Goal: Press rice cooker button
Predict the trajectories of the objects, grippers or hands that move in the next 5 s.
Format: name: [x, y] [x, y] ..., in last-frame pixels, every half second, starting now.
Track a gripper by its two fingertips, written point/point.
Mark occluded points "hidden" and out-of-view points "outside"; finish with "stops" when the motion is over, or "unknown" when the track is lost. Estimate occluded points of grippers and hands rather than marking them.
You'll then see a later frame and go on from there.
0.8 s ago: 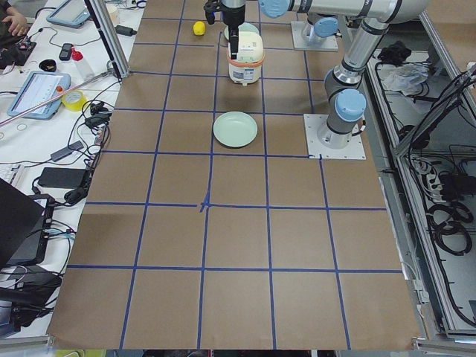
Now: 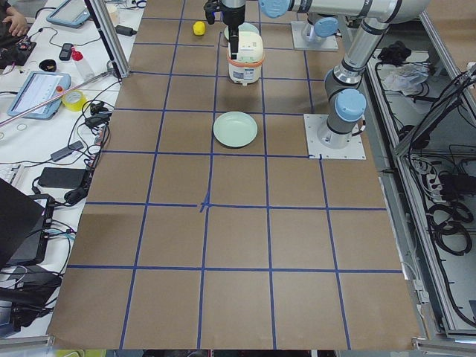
white rice cooker lid: [246, 46] [246, 46] [246, 46] [246, 46] [246, 46] [246, 46] [246, 46] [246, 46] [248, 40] [249, 34] [250, 35]
right black gripper: [234, 18]/[234, 16] [234, 18]/[234, 16] [234, 19]/[234, 18] [234, 24]/[234, 22] [234, 29]/[234, 28] [235, 35]/[235, 34] [236, 41]/[236, 39] [237, 45]/[237, 43] [236, 39]/[236, 37] [235, 32]/[235, 31] [234, 25]/[234, 23]

